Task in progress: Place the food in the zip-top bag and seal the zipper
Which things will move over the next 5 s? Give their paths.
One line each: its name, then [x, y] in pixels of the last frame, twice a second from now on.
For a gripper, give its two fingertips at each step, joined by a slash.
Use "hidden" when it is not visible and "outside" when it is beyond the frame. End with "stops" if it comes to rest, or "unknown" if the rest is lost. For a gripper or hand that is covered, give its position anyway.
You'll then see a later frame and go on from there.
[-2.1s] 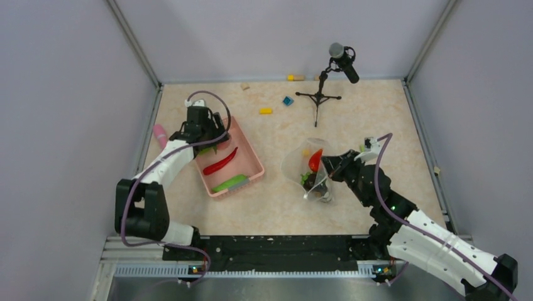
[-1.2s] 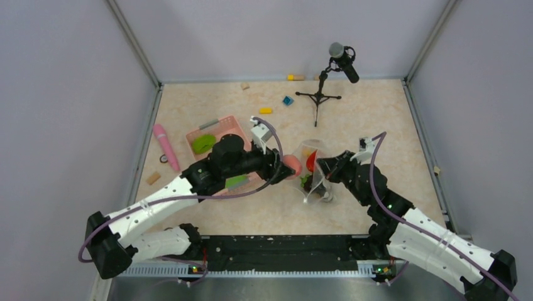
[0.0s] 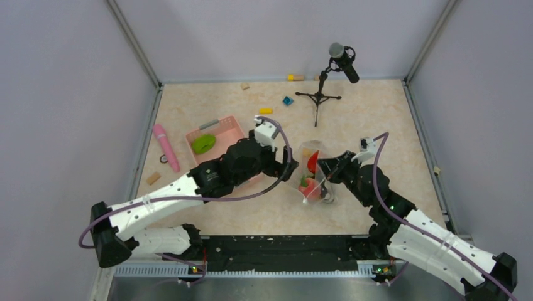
red chili pepper: hidden hidden [221, 163] [220, 164] [219, 164] [218, 163] [226, 158] [255, 153] [279, 159] [295, 168] [303, 176]
clear zip-top bag: [311, 171] [308, 170] [308, 170] [308, 170] [308, 170] [308, 170] [308, 171] [308, 173] [301, 176] [300, 176] [308, 174]
robot's left gripper: [274, 151]/[297, 162] [216, 153]/[240, 149] [218, 152]/[240, 155] [221, 147]/[239, 153] [225, 149]/[236, 152] [228, 150]/[228, 150] [219, 132]/[220, 132] [253, 127]/[254, 128] [293, 146]/[293, 146] [304, 152]/[304, 153] [308, 160]/[310, 162]
robot's right gripper: [318, 159]/[318, 159] [320, 159]/[321, 159] [321, 158]/[321, 158] [321, 156]/[321, 156] [320, 155]/[320, 156] [320, 156]/[320, 156] [320, 157]/[320, 157] [316, 158]/[316, 159] [304, 157]/[304, 157] [303, 154]/[303, 154] [308, 152]/[308, 152]

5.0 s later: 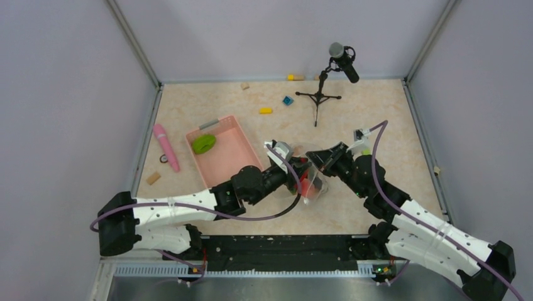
robot's left gripper: [308, 160]/[310, 162] [294, 160]/[315, 177] [280, 158]/[302, 173] [238, 159]/[264, 159] [210, 152]/[233, 142] [207, 132]/[230, 136] [202, 139]/[221, 147] [198, 135]/[217, 143] [199, 139]/[214, 145] [201, 139]/[213, 143] [209, 138]/[220, 141]

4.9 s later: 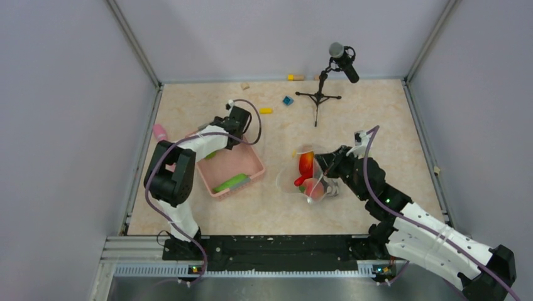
green star fruit: [211, 150] hidden [263, 150] [293, 170] [307, 173] hidden [317, 175] [319, 175] [325, 173] stops
clear zip-top bag: [308, 174] [309, 175] [310, 175] [312, 176] [314, 178] [314, 179] [315, 179] [315, 178] [318, 177] stops
robot's left gripper: [209, 140]/[219, 144] [212, 135]/[223, 136] [258, 142]/[266, 146] [297, 171]/[303, 180] [303, 165]/[309, 175] [305, 164]/[314, 175] [304, 164]/[320, 188] [281, 110]/[299, 136] [249, 98]/[263, 120] [224, 129]/[236, 147] [223, 150]/[232, 165]
robot's right gripper: [316, 154]/[316, 154] [317, 156]/[318, 156] [318, 159]/[318, 159] [316, 159]/[316, 159] [311, 163]/[312, 163] [313, 162]/[313, 162] [315, 162]/[315, 162] [318, 161]/[318, 161] [329, 161]/[330, 161] stops

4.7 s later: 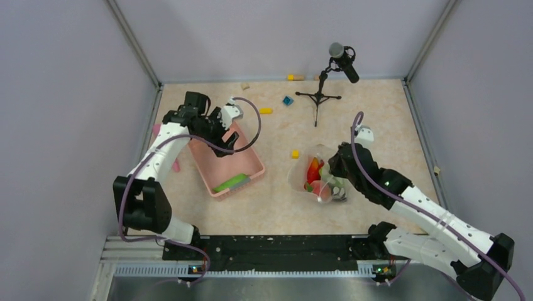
long green cucumber: [230, 182] [230, 182] [230, 182] [230, 183] [229, 182] [227, 172] [227, 149] [241, 119] [267, 105] [306, 149] [321, 162]
clear zip-top bag: [318, 175] [318, 173] [317, 171] [317, 170] [318, 169] [318, 168] [319, 168] [321, 168] [321, 169] [326, 173] [330, 175]
robot's left gripper: [222, 136]/[233, 152] [224, 153]/[233, 168] [227, 162]/[234, 177] [232, 171]/[238, 186] [234, 175]/[237, 183] [235, 166]/[238, 172] [225, 141]/[230, 150] [240, 104]/[248, 111] [263, 94]/[271, 98] [302, 138]/[310, 141] [314, 152]/[324, 155]

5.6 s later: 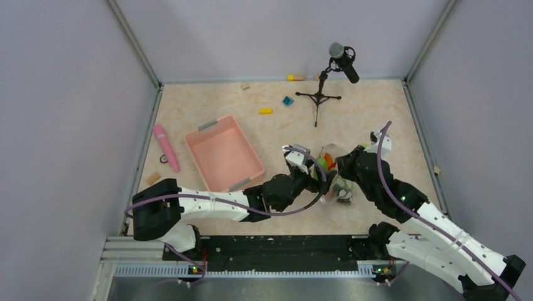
pink peach: [326, 191] [326, 191] [326, 191] [326, 191] hidden [288, 175] [287, 178] stops
red chili pepper: hidden [328, 173] [328, 173] [328, 173] hidden hidden hidden hidden [301, 159] stops
green star fruit: [335, 173] [335, 173] [335, 173] [331, 172] [321, 168] hidden hidden hidden hidden [298, 168] [300, 169]
long green cucumber: [321, 172] [319, 174] [318, 176] [317, 175] [312, 168] [307, 165] [306, 169] [306, 172] stops
clear zip-top bag: [331, 175] [331, 175] [329, 175] [325, 173] [309, 164] [298, 163] [297, 168] [296, 168] [298, 168] stops
robot's left gripper: [315, 161]/[336, 170] [298, 159]/[321, 169] [281, 163]/[301, 166] [301, 173]/[301, 173] [304, 137]/[304, 137] [306, 151]/[306, 151] [307, 155]/[307, 155] [306, 156]/[306, 156] [288, 156]/[301, 177] [268, 174]/[280, 198] [272, 177]/[283, 197]
robot's right gripper: [338, 158]/[338, 158] [338, 157]/[338, 157] [337, 158]/[338, 158] [337, 158]/[337, 158] [325, 159]/[327, 159] [329, 159]/[337, 159] [319, 153]/[334, 150] [318, 160]/[327, 158] [322, 156]/[322, 156] [328, 155]/[329, 155] [328, 157]/[328, 157]

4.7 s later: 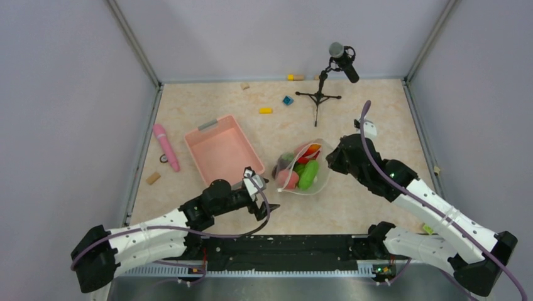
pink peach: [287, 180] [287, 180] [287, 180] [286, 181] [285, 187] [286, 189] [286, 188] [286, 190] [286, 193] [283, 194] [276, 190]
red chili pepper: [305, 159] [305, 159] [305, 160] [303, 162] [297, 171] [298, 173] [297, 175] [297, 176] hidden hidden hidden
green star fruit: [300, 169] [300, 169] [300, 170] [300, 172] [298, 180] [300, 180] [300, 181] hidden hidden [297, 192] [293, 190]
clear zip-top bag: [301, 168] [301, 168] [301, 169] [301, 169] [299, 171] [298, 171] [296, 174] [296, 176] [295, 177] [293, 177] [289, 177]
robot's left gripper: [269, 182]/[279, 204] [274, 176]/[283, 194] [278, 181]/[283, 191] [281, 188]/[281, 188] [280, 186]/[280, 186] [282, 186]/[282, 186] [282, 187]/[282, 187] [282, 188]/[282, 188] [282, 189]/[282, 189] [280, 187]/[280, 187] [269, 180]/[269, 180]
robot's right gripper: [328, 156]/[328, 157] [328, 157]/[328, 157] [327, 159]/[327, 159] [327, 158]/[327, 159] [326, 151]/[343, 151] [298, 183]/[304, 158] [286, 197]/[282, 175] [278, 194]/[276, 177] [275, 185]/[275, 182] [276, 181]/[276, 180] [278, 177]/[278, 176]

